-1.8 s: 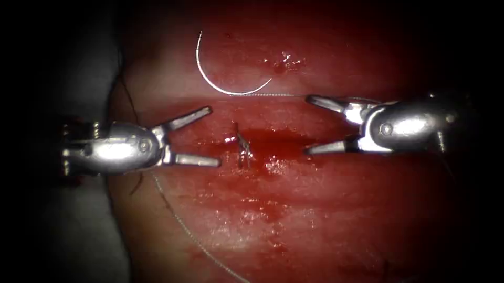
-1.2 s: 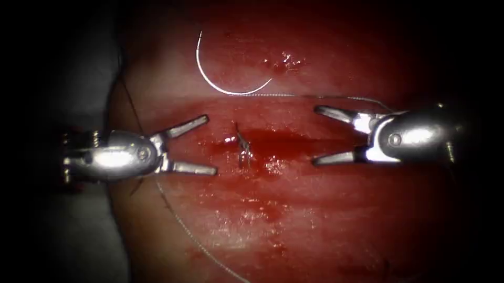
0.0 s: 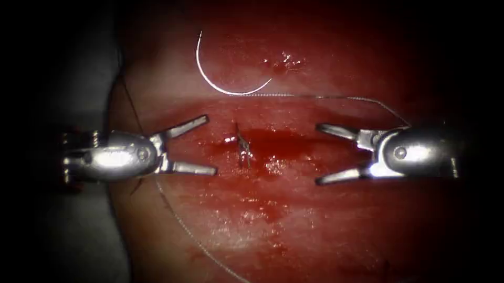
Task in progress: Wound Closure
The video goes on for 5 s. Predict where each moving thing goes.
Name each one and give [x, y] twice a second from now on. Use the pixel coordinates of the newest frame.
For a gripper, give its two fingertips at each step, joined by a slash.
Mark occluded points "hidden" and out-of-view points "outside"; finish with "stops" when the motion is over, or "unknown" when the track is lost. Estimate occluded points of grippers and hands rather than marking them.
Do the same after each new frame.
curved suture needle: [222, 80] [222, 80] [222, 80] [222, 80] [222, 80] [217, 82] [208, 82] [204, 109] [221, 150] [242, 176] [251, 190]
thin suture thread: [236, 161] [236, 161] [236, 161] [236, 161] [237, 161] [236, 160] [238, 159] [242, 158] [252, 155] [264, 150] [269, 150]
left gripper: [207, 118]/[217, 171] [212, 141]/[214, 169] [208, 68]/[224, 94] [264, 67]/[279, 90] [259, 73]/[270, 92] [256, 79]/[261, 88] [250, 79]/[254, 89] [255, 128]/[256, 137] [263, 188]/[262, 200] [279, 231]/[277, 243] [287, 248]/[283, 261]
right gripper: [317, 127]/[316, 182] [334, 134]/[335, 186] [332, 134]/[333, 186] [331, 135]/[332, 186] [331, 135]/[333, 186] [331, 136]/[333, 187] [330, 143]/[334, 183] [349, 128]/[350, 163] [334, 121]/[335, 171] [295, 139]/[300, 187] [273, 146]/[282, 193]

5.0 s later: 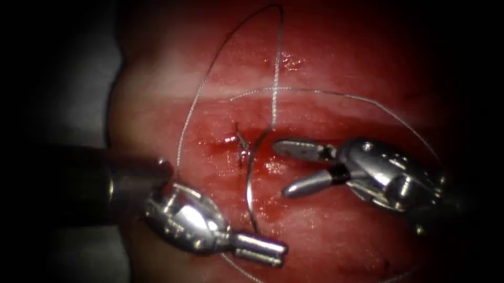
curved suture needle: [251, 190] [262, 204] [268, 210] [270, 213] [267, 210] [266, 212] [298, 184] [312, 116] [299, 87] [294, 94] [288, 96]
thin suture thread: [269, 150] [274, 152] [277, 153] [278, 153] [276, 153] [279, 152] [306, 150] [327, 144] stops
left gripper: [287, 248]/[283, 261] [296, 266]/[292, 278] [302, 272]/[298, 282] [305, 275]/[300, 282] [302, 272]/[298, 282] [298, 275]/[295, 282] [264, 243]/[250, 282] [249, 201]/[249, 210] [276, 186]/[278, 193] [295, 156]/[298, 164] [279, 152]/[281, 158]
right gripper: [273, 146]/[282, 193] [254, 142]/[260, 189] [244, 156]/[252, 193] [242, 165]/[247, 189] [240, 162]/[247, 192] [241, 172]/[243, 183] [280, 140]/[280, 152] [302, 67]/[299, 81] [291, 46]/[287, 61] [283, 57]/[280, 72] [277, 63]/[274, 75]

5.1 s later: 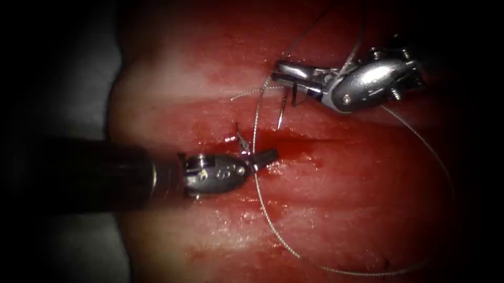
curved suture needle: [287, 97] [285, 103] [290, 111] [291, 112] [284, 118] [278, 124] [277, 125] [279, 121] [283, 105] [281, 97] [280, 95]
thin suture thread: [327, 144] [328, 147] [330, 154] [332, 156] [327, 156] [322, 156] [320, 154] [322, 149] [325, 140] [327, 130] [323, 127]
right gripper: [276, 64]/[272, 75] [275, 72]/[271, 83] [279, 83]/[276, 92] [280, 83]/[277, 93] [274, 89]/[271, 98] [268, 95]/[265, 104] [266, 100]/[263, 109] [269, 100]/[266, 109] [273, 85]/[269, 95] [271, 77]/[267, 88] [269, 71]/[265, 84]

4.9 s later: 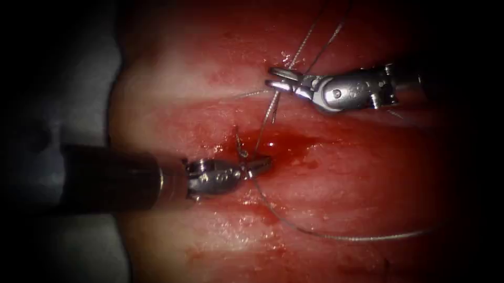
curved suture needle: [280, 94] [279, 98] [278, 102] [276, 113] [276, 142] [275, 165] [271, 150] [272, 144] stops
thin suture thread: [323, 127] [322, 127] [321, 128] [320, 130] [320, 136] [321, 141] stops
left gripper: [270, 159]/[272, 164] [269, 159]/[270, 165] [268, 159]/[269, 165] [266, 160]/[267, 165] [263, 161]/[264, 166] [258, 167]/[259, 171] [256, 178]/[258, 184] [258, 183]/[263, 196] [262, 164]/[272, 192] [262, 168]/[272, 200] [271, 160]/[276, 192]
right gripper: [269, 71]/[265, 83] [268, 72]/[264, 85] [266, 74]/[264, 86] [264, 81]/[263, 92] [265, 101]/[264, 111] [267, 124]/[267, 140] [294, 105]/[298, 140] [325, 102]/[334, 138] [329, 118]/[339, 155] [329, 123]/[337, 160] [326, 127]/[333, 164]

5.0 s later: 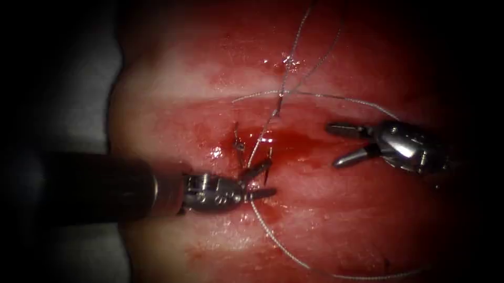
curved suture needle: [272, 142] [276, 141] [276, 138] [275, 134] [273, 136] [274, 156] [277, 182] [281, 204] [282, 224] [265, 245] [269, 195]
thin suture thread: [320, 142] [321, 140] [320, 138] [318, 138] [318, 139] [319, 144] [318, 150] [315, 158] [314, 170] [312, 173] [311, 165]
left gripper: [271, 160]/[276, 192] [276, 156]/[277, 175] [280, 141]/[287, 176] [294, 159]/[296, 169] [292, 163]/[295, 174] [294, 184]/[296, 197] [298, 220]/[299, 232] [301, 258]/[300, 269] [306, 280]/[305, 282] outside outside
right gripper: [326, 127]/[333, 164] [321, 135]/[328, 171] [320, 137]/[326, 172] [318, 137]/[324, 172] [317, 138]/[324, 174] [316, 140]/[323, 177] [317, 143]/[323, 180] [319, 149]/[326, 187] [323, 164]/[329, 204] [320, 151]/[315, 193] [329, 146]/[325, 186]

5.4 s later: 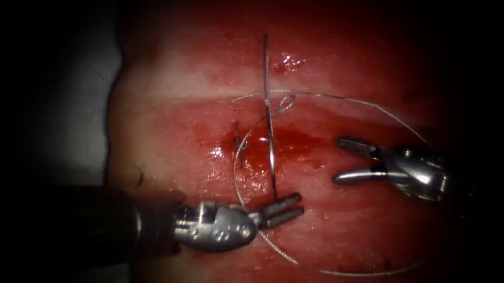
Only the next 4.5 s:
curved suture needle: [272, 155] [294, 155] [292, 153] [295, 158] [297, 163] [320, 157] [325, 151] [323, 150] [321, 150] [319, 149]
thin suture thread: [310, 158] [316, 158] [316, 158] [316, 158] [316, 159] [323, 160] [327, 161] [325, 161] [321, 161] [317, 160]
left gripper: [300, 197]/[303, 211] [314, 202]/[316, 214] [313, 199]/[315, 211] [316, 200]/[318, 212] [319, 202]/[321, 214] [288, 178]/[295, 247] [277, 172]/[279, 195] [275, 165]/[275, 172] [274, 156]/[274, 161] [272, 146]/[273, 151]
right gripper: [335, 141]/[332, 179] [301, 131]/[301, 160] [297, 130]/[298, 156] [288, 136]/[289, 153] [280, 142]/[280, 151] [308, 130]/[309, 139] [320, 119]/[321, 130] [319, 118]/[319, 129] [317, 119]/[317, 131] [314, 120]/[314, 132]

